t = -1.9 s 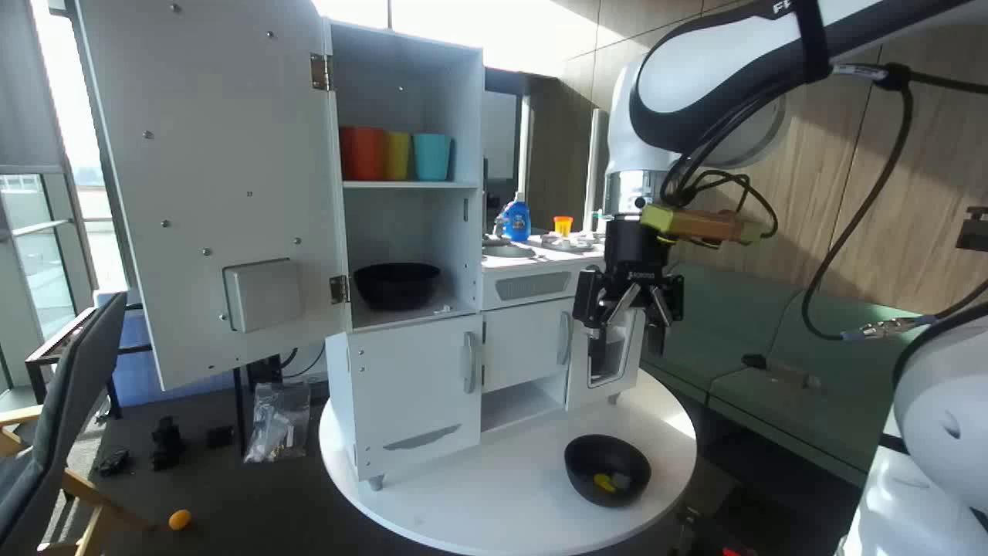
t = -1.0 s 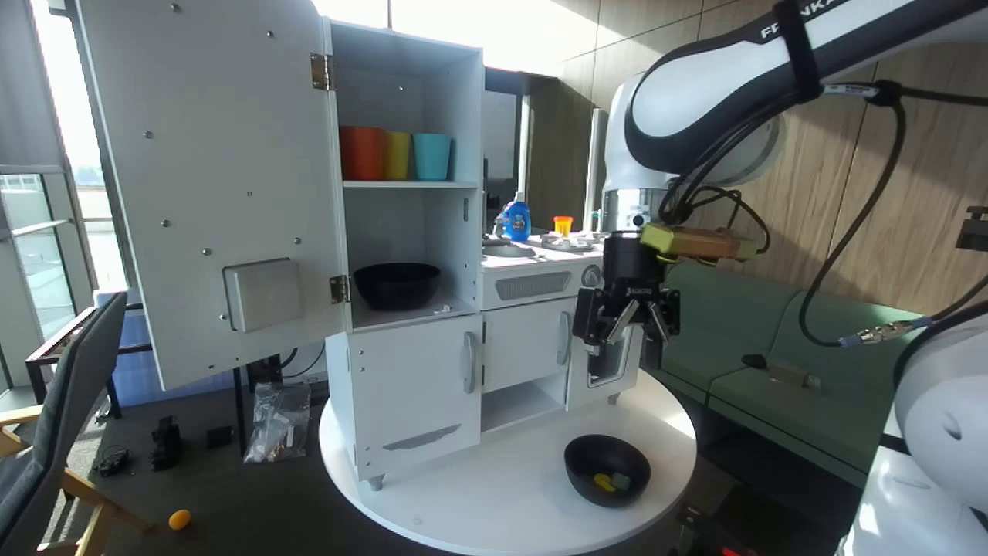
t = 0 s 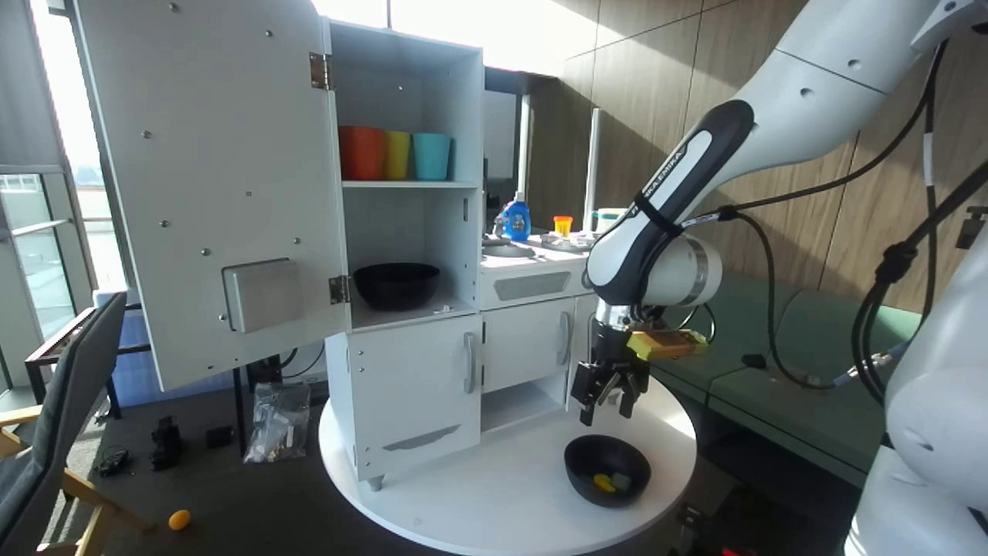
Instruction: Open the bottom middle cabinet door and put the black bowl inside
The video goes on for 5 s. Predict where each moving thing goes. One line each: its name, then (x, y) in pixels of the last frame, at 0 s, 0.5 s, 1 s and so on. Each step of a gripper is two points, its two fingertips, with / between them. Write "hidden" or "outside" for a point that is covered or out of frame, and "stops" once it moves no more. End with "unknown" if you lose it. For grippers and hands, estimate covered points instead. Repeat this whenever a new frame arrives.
gripper: (623, 415)/(588, 423) (613, 377)/(581, 388) (600, 358)/(569, 369) (587, 342)/(557, 352) (566, 339)/(536, 349) (571, 343)/(543, 354) (603, 354)/(580, 370) (669, 320)/(640, 343) (649, 319)/(607, 331) (619, 314)/(575, 311) (605, 313)/(565, 302)

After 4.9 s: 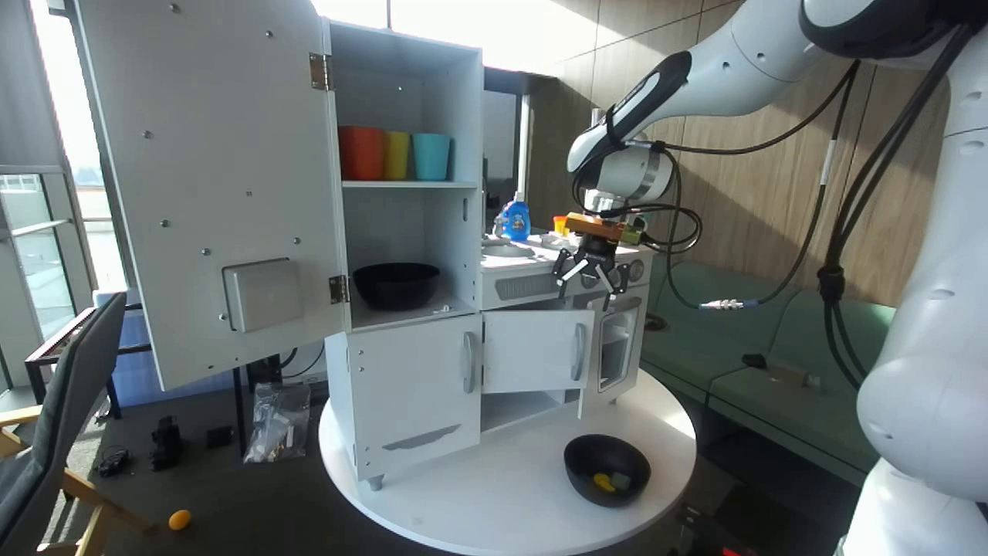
white cabinet door with gray handle: (536, 351) (537, 351) (539, 352) (539, 352) (538, 352) (536, 351) (542, 360) (532, 374) (526, 378) (521, 380) (516, 383)
gripper: (605, 310)/(565, 300) (605, 324)/(565, 312) (612, 320)/(569, 312) (610, 319)/(566, 311) (607, 322)/(566, 312) (605, 323)/(565, 312) (621, 334)/(576, 327) (631, 341)/(587, 337) (597, 360)/(553, 363) (607, 361)/(565, 361) (639, 380)/(595, 380)

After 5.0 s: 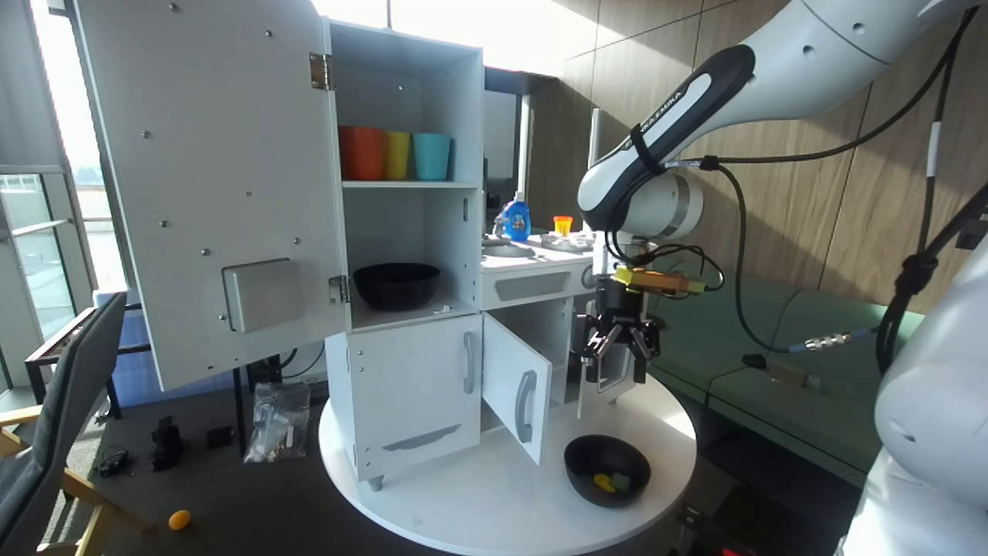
gripper: (639, 380)/(595, 380) (661, 427)/(618, 435) (660, 430)/(619, 437) (668, 415)/(640, 409) (654, 426)/(633, 406) (631, 414)/(619, 402) (619, 407)/(607, 410) (626, 411)/(611, 424) (632, 432)/(619, 449) (632, 447)/(618, 466) (625, 459)/(617, 468)

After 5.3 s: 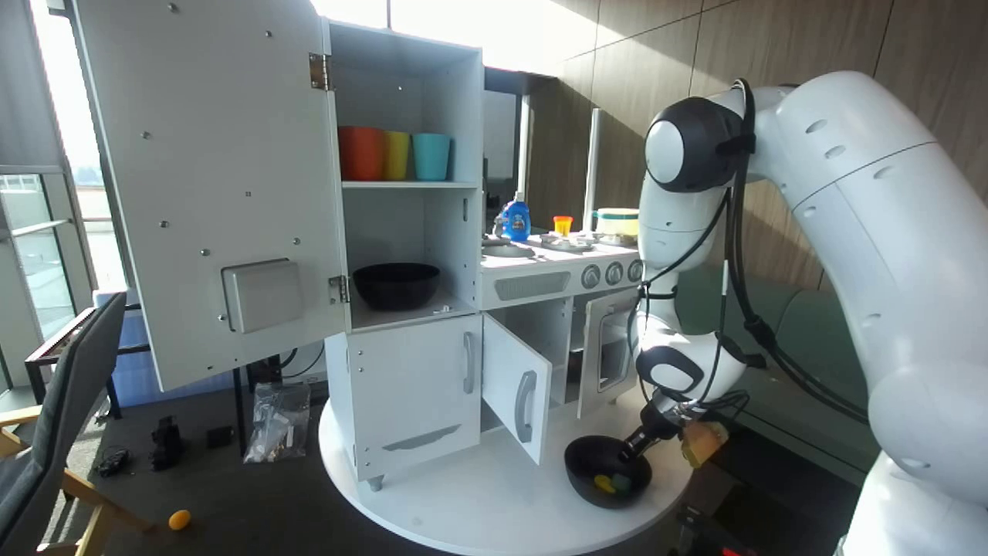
black bowl: (608, 471) (608, 463) (603, 461) (597, 459) (588, 421) (574, 384) (558, 370) (542, 362) (529, 355) (526, 356) (556, 393)
gripper: (625, 459)/(622, 461) (632, 451)/(630, 452) (637, 459)/(634, 459) (634, 463)/(631, 462) (622, 425)/(619, 425) (608, 391)/(606, 390) (593, 382)/(590, 380) (576, 374)/(574, 373) (558, 371)/(556, 370) (549, 358)/(541, 353) (578, 364)/(550, 347)

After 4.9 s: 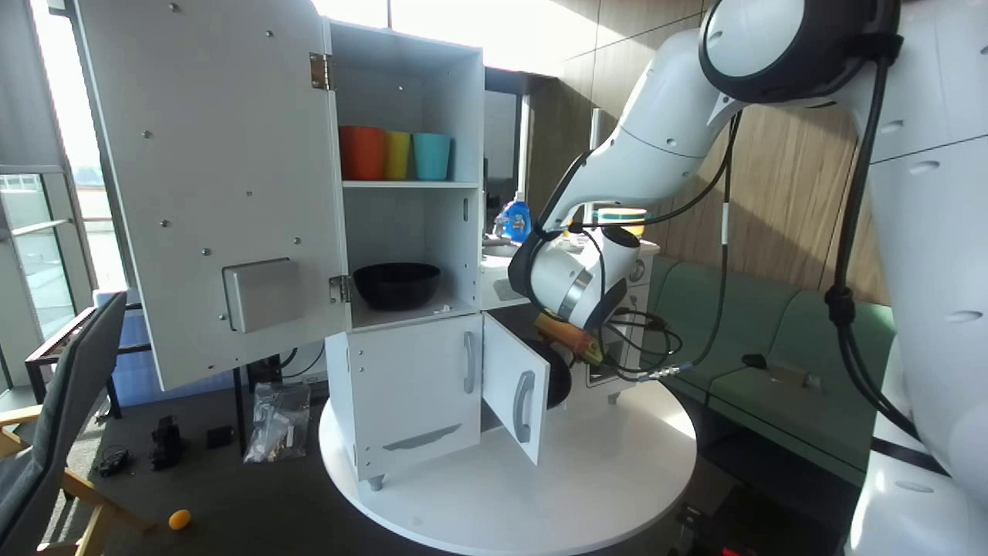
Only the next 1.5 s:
black bowl: (540, 375) (600, 440) (608, 471) (611, 471)
gripper: (570, 364)/(547, 350) (592, 367)/(558, 347) (595, 375)/(560, 356) (610, 371)/(573, 357)

